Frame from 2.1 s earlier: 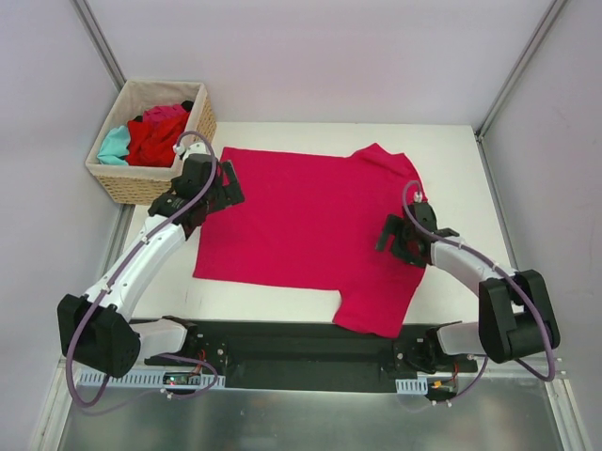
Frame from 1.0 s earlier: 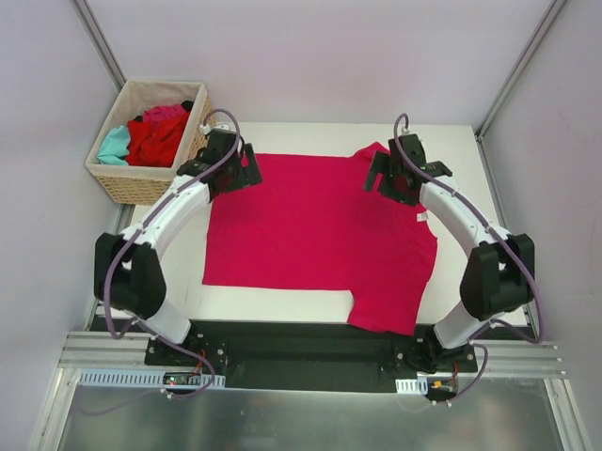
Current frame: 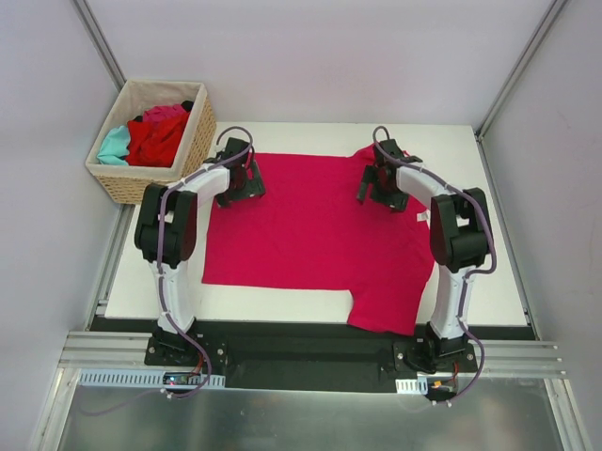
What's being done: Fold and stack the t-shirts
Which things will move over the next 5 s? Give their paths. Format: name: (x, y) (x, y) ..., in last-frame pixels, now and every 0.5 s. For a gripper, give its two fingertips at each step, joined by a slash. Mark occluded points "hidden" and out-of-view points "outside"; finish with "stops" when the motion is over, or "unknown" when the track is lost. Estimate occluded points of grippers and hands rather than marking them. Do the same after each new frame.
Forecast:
crimson t-shirt: (328, 230) (327, 224) (327, 211) stops
robot's left gripper: (231, 205)/(259, 196) (232, 193)/(258, 183) (234, 179)/(260, 169) (234, 155)/(264, 144) (219, 247)/(249, 235) (206, 263)/(230, 245) (201, 263)/(218, 247) (204, 253)/(211, 245) (209, 250)/(209, 250) stops
robot's right gripper: (365, 203)/(392, 211) (363, 194)/(390, 202) (364, 179)/(390, 187) (373, 166)/(403, 174) (394, 250)/(427, 255) (399, 260)/(432, 265) (399, 262)/(432, 268) (399, 262)/(431, 268) (398, 263)/(431, 268) (390, 280)/(420, 292) (392, 292)/(417, 309)

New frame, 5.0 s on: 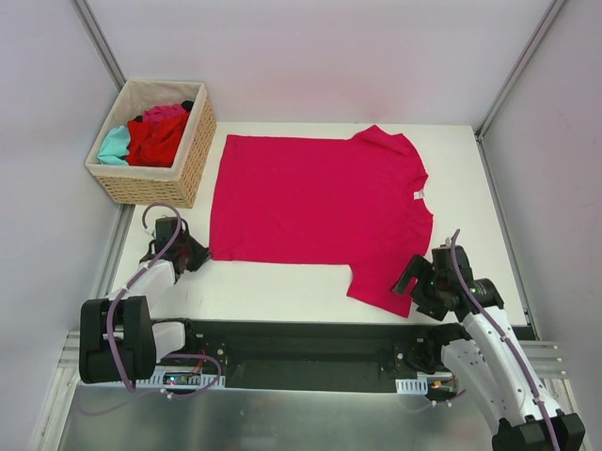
crimson t-shirt: (327, 208) (327, 208) (327, 208) (327, 208) (327, 207) (327, 207) (326, 205) (325, 197) (323, 186) stops
robot's left gripper: (210, 254)/(210, 254) (211, 253)/(211, 253) (211, 254)/(211, 253) (210, 254)/(211, 253) (209, 254)/(210, 253) (209, 254)/(209, 253) (210, 250)/(210, 250) (206, 229)/(206, 228) (204, 207)/(204, 207) (205, 203)/(206, 202) (214, 187)/(214, 187)
robot's right gripper: (392, 291)/(418, 308) (394, 309)/(411, 322) (398, 307)/(408, 315) (399, 310)/(409, 317) (402, 313)/(408, 317) (409, 301)/(409, 301) (410, 281)/(410, 281) (418, 242)/(418, 242) (423, 207)/(423, 207) (422, 188)/(422, 188) (418, 184)/(418, 184)

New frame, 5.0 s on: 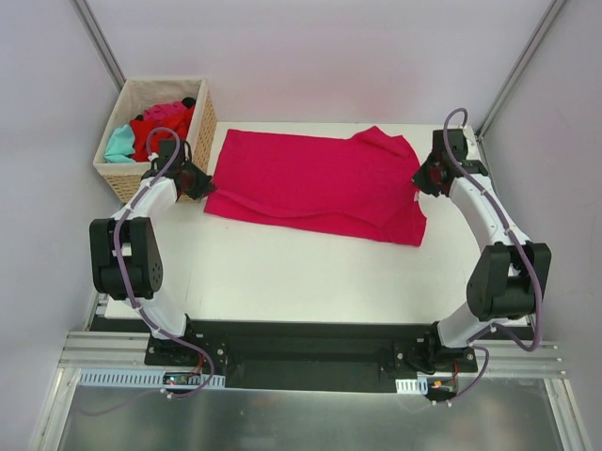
wicker basket of clothes: (157, 140) (157, 140) (156, 140) (161, 142) (172, 146) (173, 146) (171, 147) (147, 150) stops
robot's left gripper: (214, 187)/(214, 187) (214, 189)/(214, 189) (204, 185)/(223, 162) (214, 186)/(236, 166) (252, 195)/(279, 182) (273, 182)/(300, 173) (255, 194)/(279, 181) (217, 200)/(238, 182) (225, 181)/(246, 165) (251, 189)/(273, 176) (238, 198)/(263, 185)
robot's right gripper: (418, 184)/(418, 184) (416, 174)/(416, 174) (408, 168)/(423, 180) (390, 156)/(418, 171) (378, 204)/(406, 216) (375, 202)/(403, 214) (375, 202)/(404, 214) (366, 205)/(396, 215) (381, 207)/(406, 221) (378, 197)/(401, 212) (382, 207)/(403, 223)

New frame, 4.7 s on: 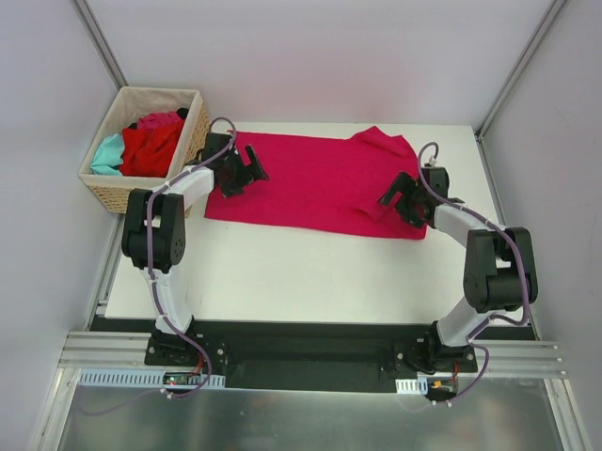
crimson t-shirt: (322, 182) (324, 189) (329, 210) (333, 220) stops
robot's left gripper: (245, 190)/(268, 177) (238, 209)/(264, 197) (251, 251)/(280, 242) (233, 268)/(263, 256) (234, 253)/(264, 241) (229, 254)/(260, 243) (228, 255)/(260, 244) (229, 256)/(260, 245) (301, 235)/(330, 232) (363, 242)/(379, 235) (352, 261)/(368, 254)
robot's right gripper: (380, 201)/(402, 217) (386, 215)/(407, 232) (394, 239)/(418, 256) (401, 248)/(427, 265) (382, 232)/(406, 246) (379, 229)/(399, 240) (383, 233)/(393, 239) (397, 232)/(403, 235) (403, 244)/(403, 244) (416, 246)/(416, 246) (415, 253)/(415, 253)

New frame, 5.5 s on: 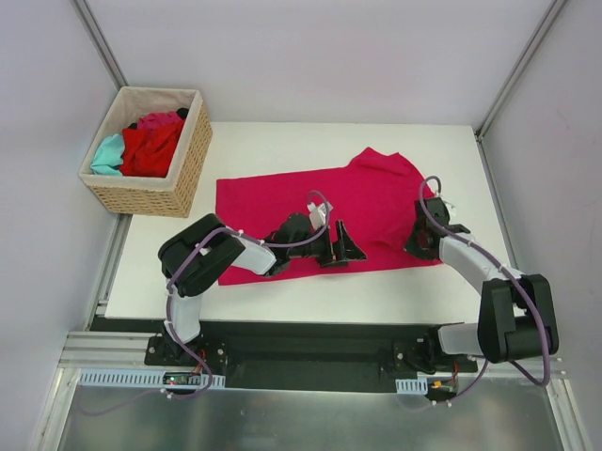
robot's left gripper: (349, 262)/(366, 256) (348, 260)/(363, 253) (350, 259)/(363, 252) (350, 259)/(362, 252) (349, 259)/(362, 253) (349, 259)/(362, 253) (349, 259)/(361, 253) (349, 260)/(361, 254) (341, 252)/(361, 249) (305, 219)/(332, 218) (278, 228)/(307, 225)
robot's right gripper: (412, 251)/(412, 251) (409, 242)/(409, 242) (404, 246)/(404, 246) (407, 248)/(407, 248) (391, 234)/(391, 234) (385, 221)/(385, 221) (374, 212)/(374, 212) (364, 202)/(365, 202) (394, 196)/(425, 209) (398, 226)/(425, 241) (406, 230)/(430, 248)

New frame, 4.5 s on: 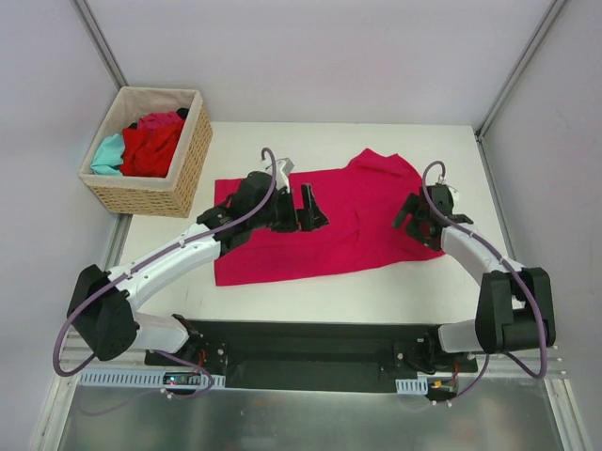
robot's left gripper: (300, 221)/(327, 220) (277, 228)/(306, 225) (271, 232)/(299, 228) (251, 220)/(283, 215) (246, 200)/(277, 190) (248, 183)/(277, 173) (246, 190)/(272, 178) (258, 220)/(286, 210) (251, 233)/(279, 221) (250, 239)/(278, 228) (246, 248)/(274, 237)
robot's right gripper: (398, 225)/(424, 241) (407, 230)/(431, 249) (419, 247)/(443, 267) (413, 215)/(440, 234) (386, 189)/(411, 205) (377, 156)/(401, 170) (369, 183)/(392, 196) (369, 188)/(395, 200) (373, 211)/(400, 222) (373, 219)/(399, 230) (372, 219)/(399, 230)

